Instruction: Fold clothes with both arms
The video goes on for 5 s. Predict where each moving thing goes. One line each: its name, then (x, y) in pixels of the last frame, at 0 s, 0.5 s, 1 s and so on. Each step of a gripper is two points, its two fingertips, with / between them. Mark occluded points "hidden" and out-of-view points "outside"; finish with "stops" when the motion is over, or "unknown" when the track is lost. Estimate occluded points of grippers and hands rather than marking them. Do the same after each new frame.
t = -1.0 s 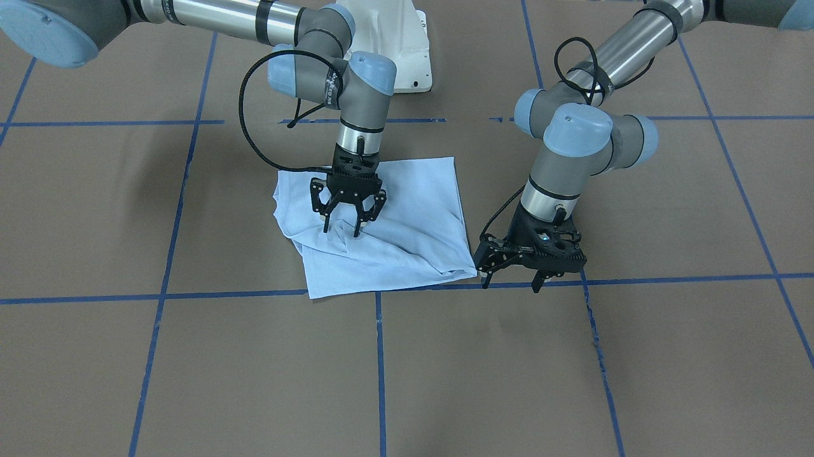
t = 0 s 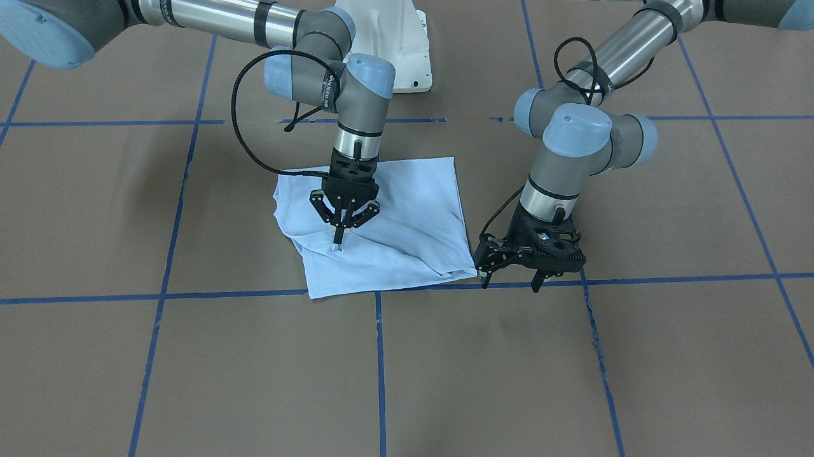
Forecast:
robot's left gripper: (531, 290)/(485, 286) (531, 290)/(484, 286) (531, 290)/(484, 286) (531, 290)/(485, 286) (531, 290)/(484, 286) (531, 290)/(484, 286) (530, 289)/(483, 285) (530, 281)/(483, 275) (598, 227)/(545, 216) (791, 188)/(724, 172) outside
robot's right gripper: (338, 242)/(338, 242) (317, 267)/(317, 267) (326, 282)/(318, 281) (358, 264)/(317, 261) (358, 250)/(312, 247) (338, 265)/(293, 260) (294, 307)/(245, 300) (287, 318)/(233, 316) (172, 276)/(107, 283) outside outside

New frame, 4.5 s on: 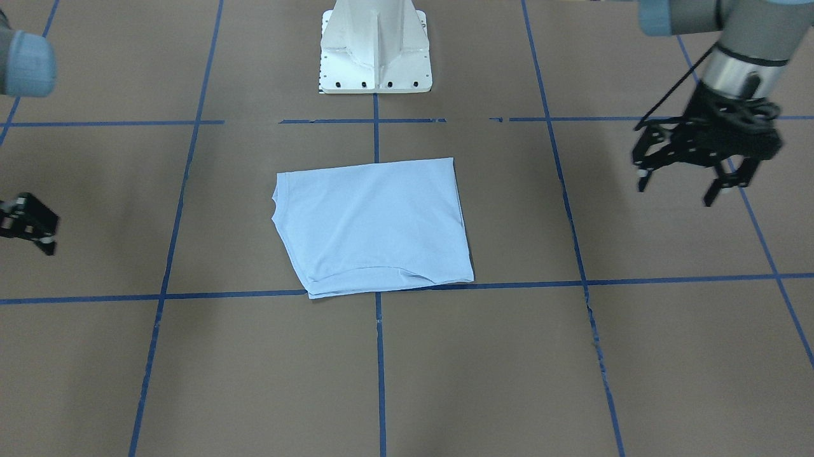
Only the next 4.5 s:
robot's left gripper: (800, 186)/(732, 170) outside outside outside outside stops

